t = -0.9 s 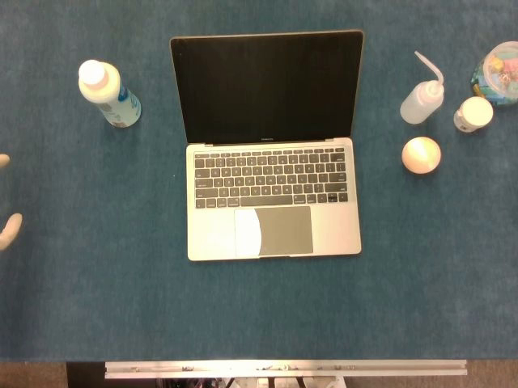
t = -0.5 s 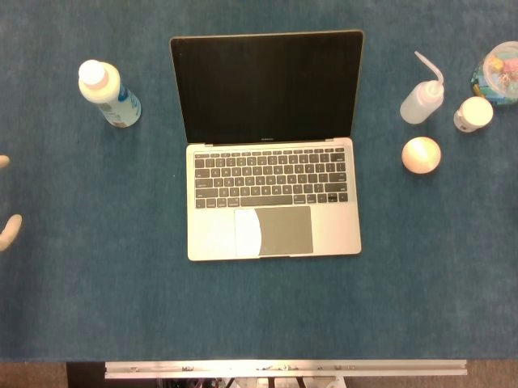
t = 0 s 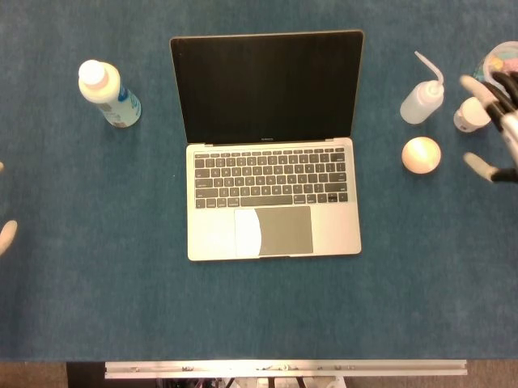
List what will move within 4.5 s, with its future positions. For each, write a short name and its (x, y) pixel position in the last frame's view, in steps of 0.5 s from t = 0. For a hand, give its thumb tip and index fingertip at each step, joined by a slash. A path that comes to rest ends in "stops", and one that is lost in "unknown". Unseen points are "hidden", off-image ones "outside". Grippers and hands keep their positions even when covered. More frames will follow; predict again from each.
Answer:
left robot hand: (12, 223)/(2, 167) (1, 226)/(0, 171) outside outside outside outside outside outside (1, 215)/(0, 159) (9, 213)/(1, 156)
right robot hand: (467, 157)/(463, 79) (397, 112)/(388, 33) (355, 87)/(342, 8) (334, 91)/(318, 14) (341, 103)/(323, 27) (353, 112)/(334, 36) (352, 118)/(333, 42) (360, 113)/(343, 36) (414, 101)/(403, 20) outside

